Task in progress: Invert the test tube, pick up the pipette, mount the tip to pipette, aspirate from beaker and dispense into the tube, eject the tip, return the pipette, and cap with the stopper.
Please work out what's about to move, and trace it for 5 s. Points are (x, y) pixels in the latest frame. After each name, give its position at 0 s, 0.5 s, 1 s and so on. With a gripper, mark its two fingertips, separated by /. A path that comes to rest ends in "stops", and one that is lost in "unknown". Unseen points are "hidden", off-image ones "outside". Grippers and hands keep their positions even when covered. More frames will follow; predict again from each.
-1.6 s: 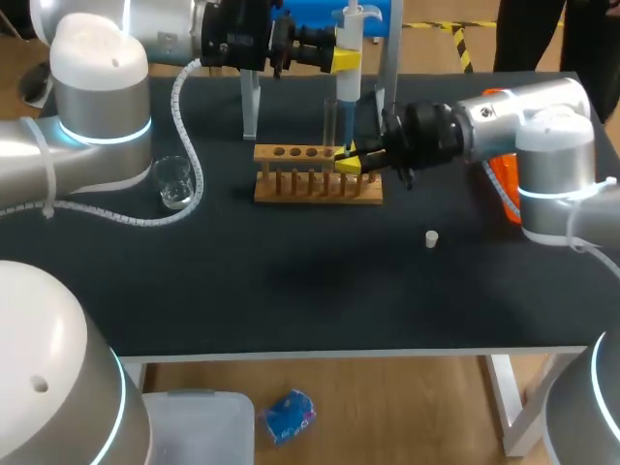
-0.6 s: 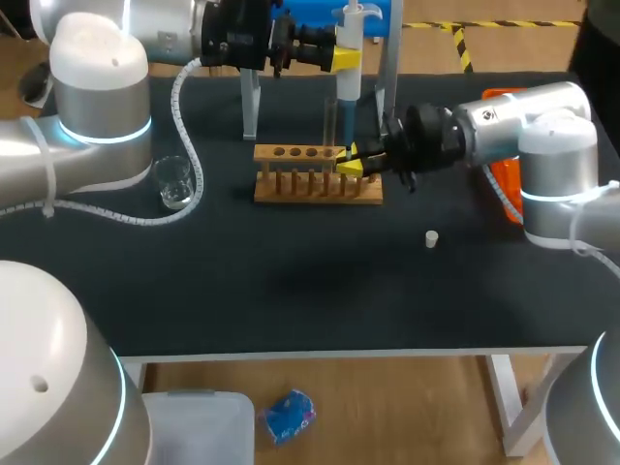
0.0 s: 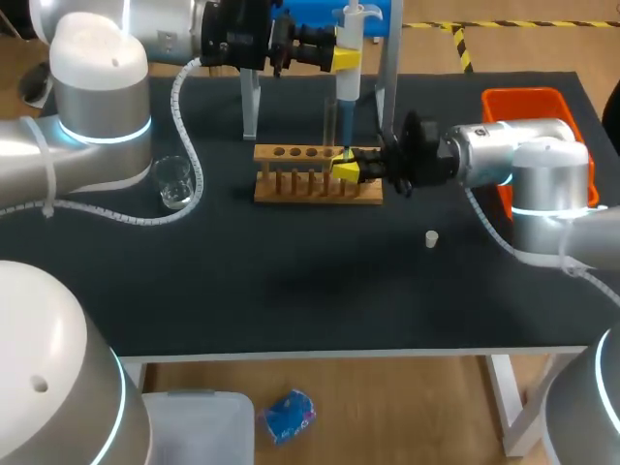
white and blue pipette: (350, 65) (350, 63) (350, 62) (350, 58) (351, 52) (348, 66) (348, 66) (348, 66) (320, 71) (264, 87) (256, 87)
translucent blue pipette tip: (344, 173) (344, 171) (344, 169) (344, 166) (345, 161) (343, 170) (344, 170) (344, 170) (319, 169) (268, 178) (262, 175)
robot's left gripper: (361, 45)/(361, 54) (361, 44)/(361, 53) (361, 43)/(361, 52) (362, 39)/(362, 48) (362, 34)/(362, 44) (361, 46)/(361, 55) (361, 46)/(361, 55) (361, 46)/(361, 55) (329, 52)/(330, 62) (272, 69)/(273, 79) (264, 68)/(265, 79)
robot's right gripper: (329, 169)/(328, 167) (330, 165)/(329, 162) (328, 163)/(328, 161) (329, 157)/(328, 155) (330, 150)/(330, 147) (340, 144)/(332, 115) (354, 178)/(343, 136) stops

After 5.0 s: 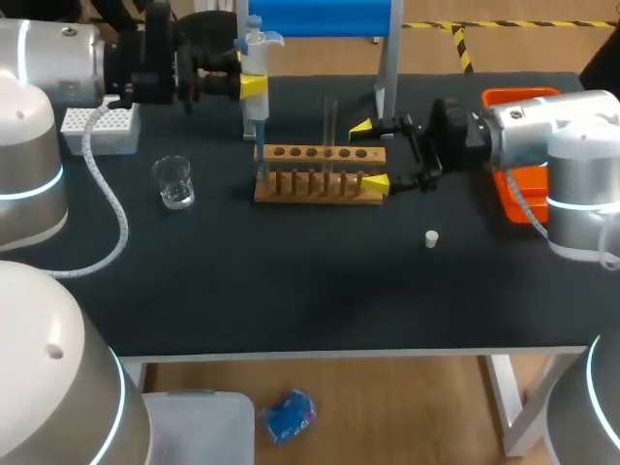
white and blue pipette: (256, 87) (227, 83) (198, 78) (175, 75) (175, 75) (175, 75) (175, 75) (175, 75) (174, 77) (169, 87) (162, 100)
translucent blue pipette tip: (262, 175) (234, 167) (206, 159) (184, 152) (184, 152) (184, 152) (184, 152) (184, 152) (183, 153) (181, 161) (177, 172)
robot's left gripper: (264, 68)/(265, 79) (203, 58)/(205, 70) (183, 57)/(185, 68) (183, 56)/(184, 68) (183, 56)/(184, 68) (183, 56)/(184, 68) (183, 56)/(184, 68) (183, 56)/(184, 68) (183, 59)/(185, 70) (171, 64)/(173, 75) (166, 82)/(168, 92)
robot's right gripper: (358, 181)/(346, 139) (358, 181)/(346, 139) (344, 185)/(335, 144) (290, 189)/(290, 151) (266, 199)/(271, 161) (255, 209)/(260, 171) (226, 207)/(235, 170) (206, 213)/(216, 177) stops

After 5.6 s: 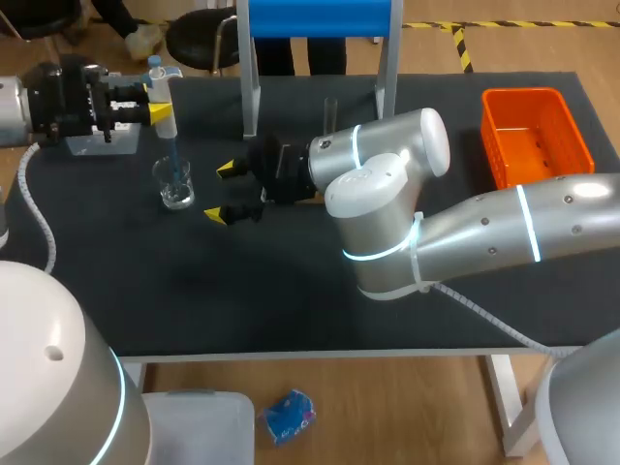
robot's right gripper: (204, 214)/(215, 177) (204, 214)/(215, 177) (204, 214)/(215, 177) (203, 211)/(214, 174) (197, 166)/(212, 128) (201, 107)/(211, 63) (178, 77)/(186, 43) (157, 59)/(159, 48) (139, 57)/(139, 57) (141, 60)/(141, 59) (143, 64)/(143, 64)

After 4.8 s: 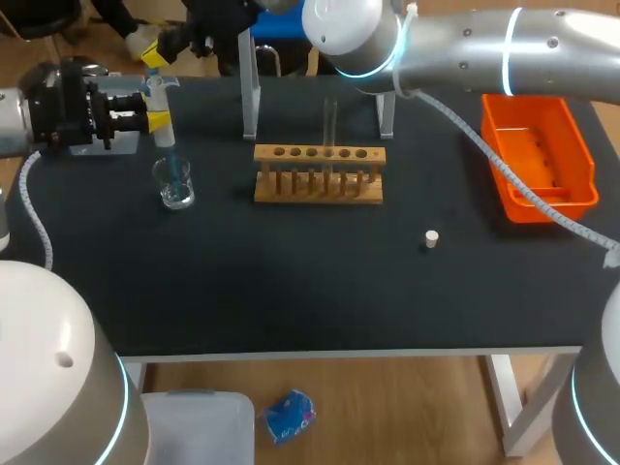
robot's right gripper: (143, 64)/(143, 64) (143, 67)/(143, 67) (144, 73)/(144, 73) (146, 79)/(146, 79) (144, 53)/(145, 42) (214, 48)/(216, 12) (331, 55)/(334, 19) (411, 112)/(411, 77) (385, 141)/(388, 105) (367, 136)/(371, 100) (362, 134)/(366, 98)

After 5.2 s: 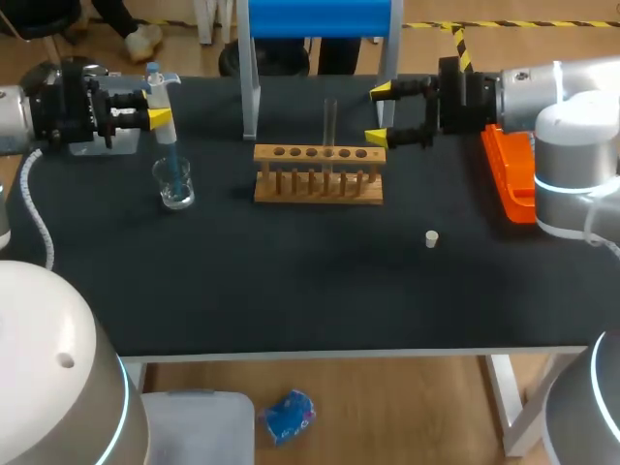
white and blue pipette: (163, 117) (156, 91) (153, 68) (158, 55) (186, 32) (236, 7) (258, 3) hidden (327, 4) (329, 10) (329, 10)
translucent blue pipette tip: (179, 186) (172, 170) (166, 154) (170, 142) (194, 107) (236, 53) (261, 35) (274, 29) (324, 38) (325, 57) (325, 57)
robot's left gripper: (167, 101)/(170, 110) (162, 73)/(165, 83) (159, 47)/(163, 56) (160, 47)/(163, 57) outside/(191, 7) outside outside outside outside outside outside

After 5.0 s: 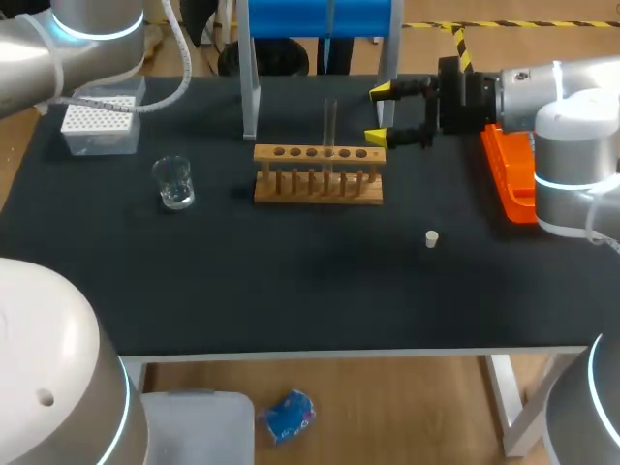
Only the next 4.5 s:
white and blue pipette: (329, 10) (344, 15) (343, 19) (341, 25) (339, 23) (336, 21) (334, 20) (333, 24) (330, 22) (328, 18)
translucent blue pipette tip: (325, 57) (341, 76) (341, 87) (339, 101) (337, 97) (334, 93) (332, 92) (332, 99) (330, 94) (327, 86)

